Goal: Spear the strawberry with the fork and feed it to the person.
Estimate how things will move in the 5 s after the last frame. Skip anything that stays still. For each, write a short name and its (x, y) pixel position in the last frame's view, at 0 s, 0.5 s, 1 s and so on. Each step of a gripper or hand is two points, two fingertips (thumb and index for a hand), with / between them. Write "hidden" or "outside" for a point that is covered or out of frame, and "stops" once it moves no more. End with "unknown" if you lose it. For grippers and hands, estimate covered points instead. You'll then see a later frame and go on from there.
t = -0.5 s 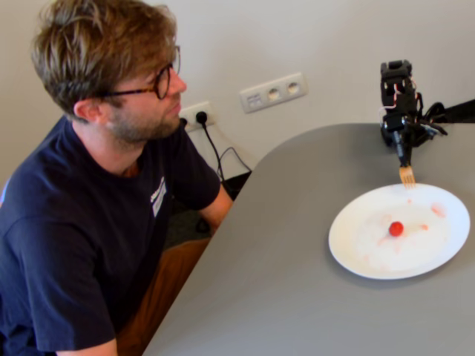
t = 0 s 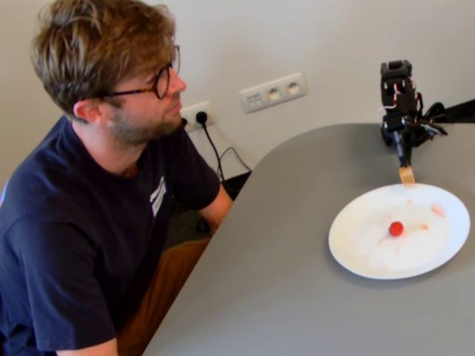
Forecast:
red strawberry: (396, 229) (396, 229) (396, 229) (396, 229) (396, 229) (397, 230) (388, 213) (344, 134) (301, 54) (256, 62) (229, 67)
small wooden fork: (405, 169) (398, 140) (391, 112) (388, 145) (387, 194) (391, 212) (385, 196) (351, 118) (316, 40) (277, 52) (244, 64)
black robot gripper: (404, 167)/(409, 165) (396, 138)/(401, 137) (388, 108)/(393, 109) (386, 143)/(391, 143) (385, 194)/(390, 191) (390, 210)/(394, 208) (383, 196)/(387, 195) (345, 118)/(349, 121) (308, 39)/(311, 48) (269, 50)/(270, 59) (236, 61)/(236, 70)

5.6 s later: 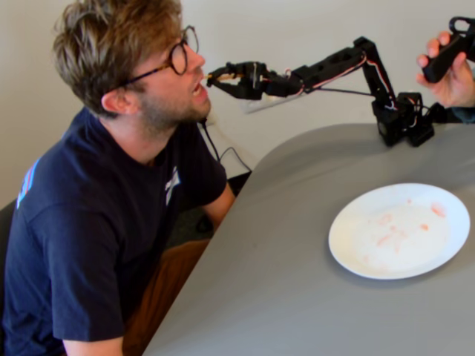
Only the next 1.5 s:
small wooden fork: (213, 76) (220, 66) (281, 53) (345, 89)
black robot gripper: (209, 75)/(209, 84) (217, 63)/(216, 72) (277, 50)/(276, 59) (340, 87)/(342, 96)
human hand: (462, 56)/(445, 37) (474, 52)/(470, 30) outside outside

